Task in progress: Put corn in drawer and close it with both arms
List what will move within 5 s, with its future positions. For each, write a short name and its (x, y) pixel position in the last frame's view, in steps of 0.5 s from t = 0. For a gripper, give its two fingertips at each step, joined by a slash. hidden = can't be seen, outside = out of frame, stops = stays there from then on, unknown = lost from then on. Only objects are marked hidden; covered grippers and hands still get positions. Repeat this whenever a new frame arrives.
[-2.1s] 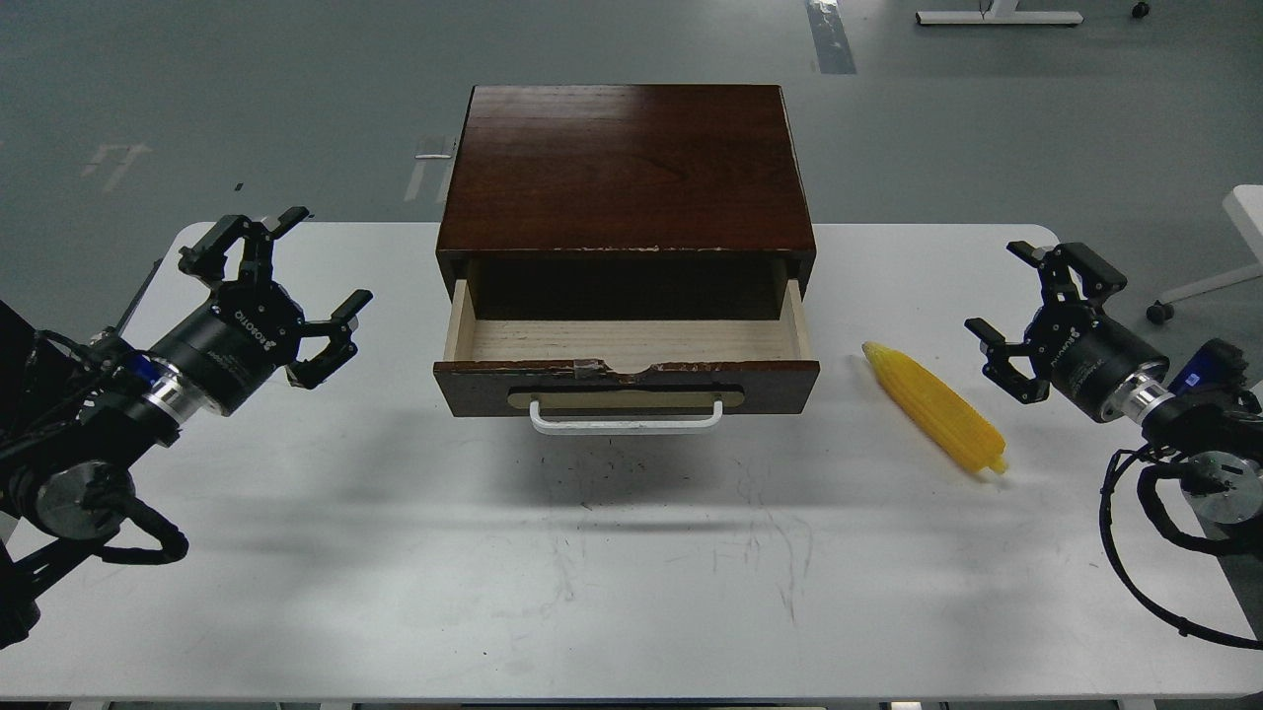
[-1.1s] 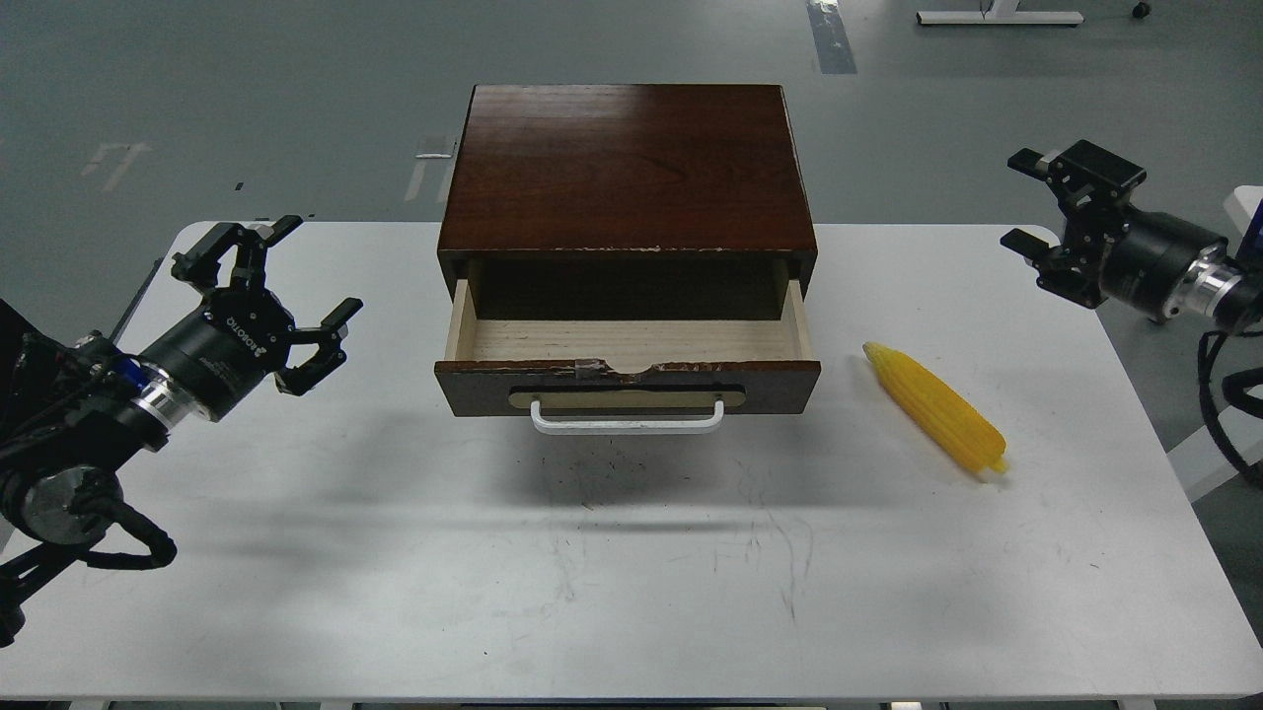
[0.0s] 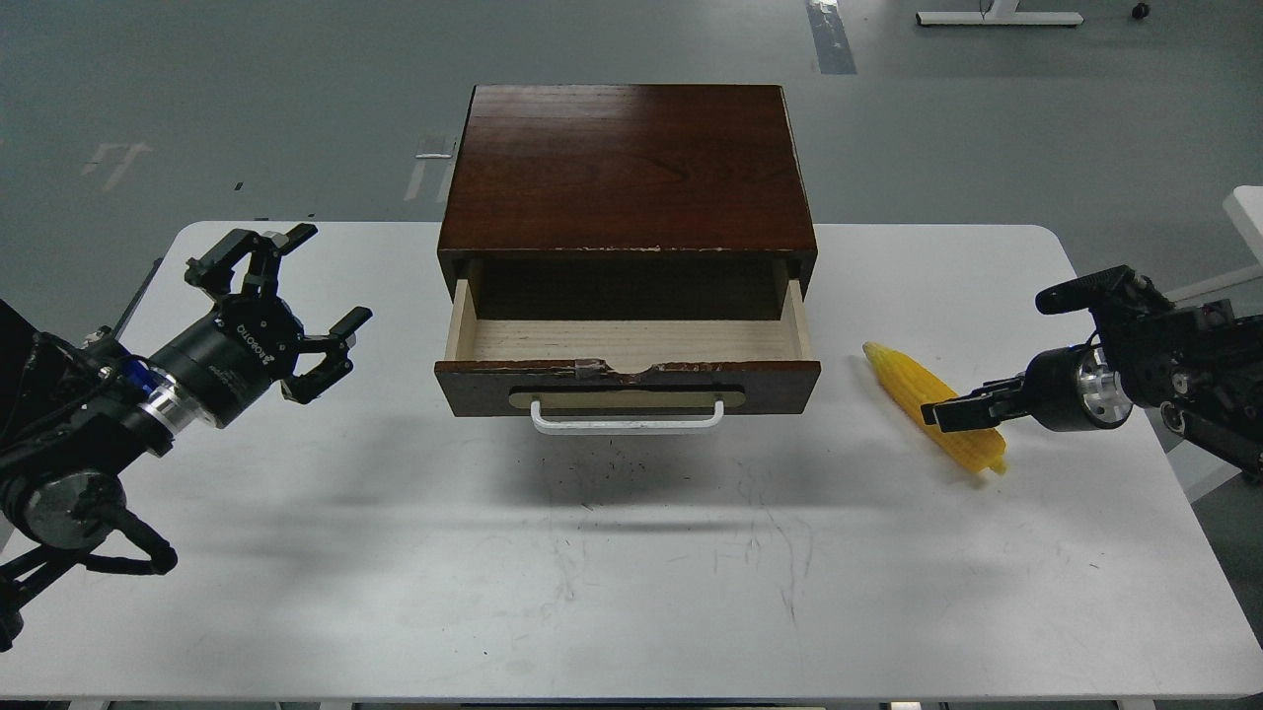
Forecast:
yellow corn cob: (937, 408) (924, 285) (906, 117) (694, 174) (648, 259) (619, 325) (643, 336) stops
robot's left gripper: (306, 227)/(361, 303) (307, 225)/(362, 301) (299, 220)/(355, 296) (291, 215)/(347, 293) (286, 218)/(342, 295) (286, 221)/(342, 299) (285, 220)/(342, 297) (291, 216)/(348, 294) (293, 219)/(349, 296) (221, 128)/(269, 212) (447, 165)/(447, 165)
robot's right gripper: (934, 410)/(988, 394) (963, 424)/(964, 423) (959, 164)/(962, 162) (701, 205)/(703, 201) (667, 304)/(673, 289) (654, 353)/(674, 297) (642, 262)/(683, 192) outside/(921, 44) (1023, 189)/(971, 261) (998, 217)/(947, 286) (995, 227)/(945, 296)

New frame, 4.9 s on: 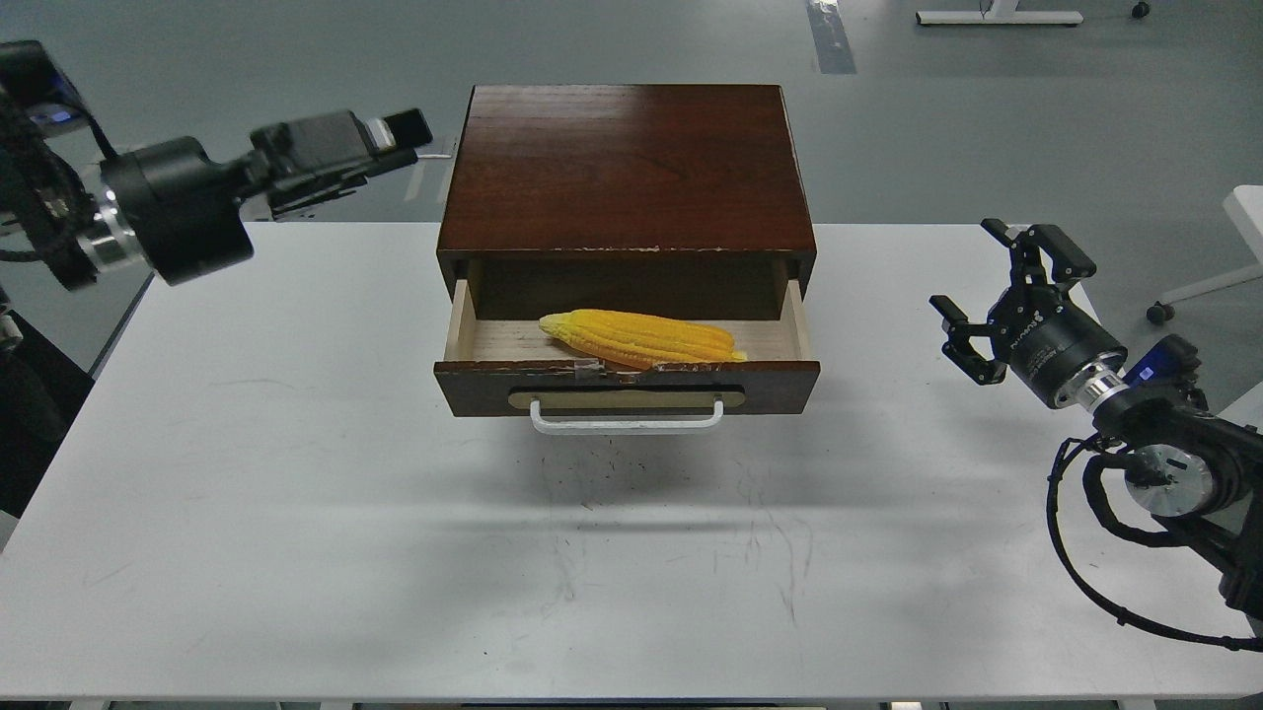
yellow corn cob: (641, 339) (641, 339) (641, 339) (641, 339) (641, 339) (637, 325) (637, 282) hidden hidden hidden hidden
wooden drawer with white handle: (628, 347) (628, 347) (628, 347) (628, 347) (627, 346) (624, 333) (624, 291) (625, 264) (626, 258) stops
robot's left gripper: (416, 131)/(416, 131) (551, 391)/(551, 391) (600, 517)/(600, 517) (613, 478)/(613, 478) (622, 462)/(622, 462) (608, 426)/(608, 426) (602, 368)/(602, 368) (601, 346)/(601, 346) (595, 324)/(595, 324) stops
robot's right gripper: (995, 226)/(944, 295) (992, 240)/(944, 308) (991, 250)/(944, 318) (994, 260)/(947, 327) (992, 266)/(946, 333) (991, 272)/(945, 339) (992, 279)/(946, 346) stops

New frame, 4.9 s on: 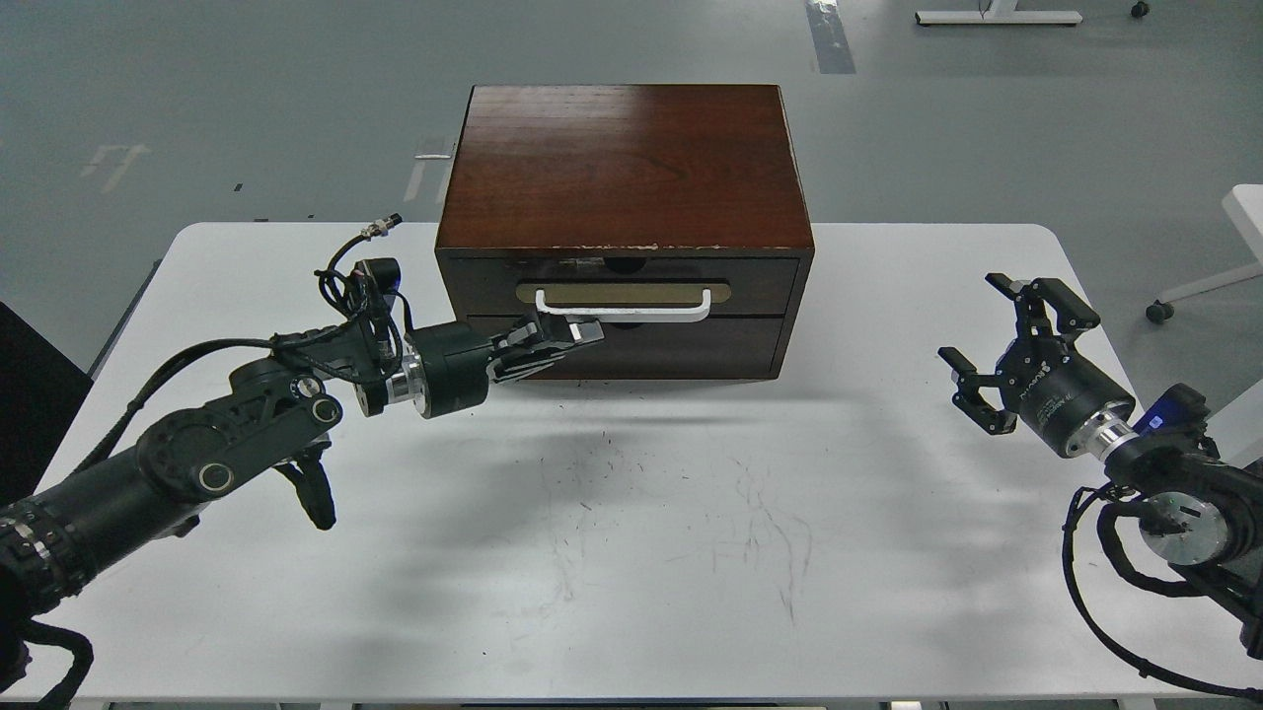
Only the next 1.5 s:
robot's left gripper: (600, 319)/(600, 319) (526, 271)/(523, 329) (336, 212)/(379, 292) unknown

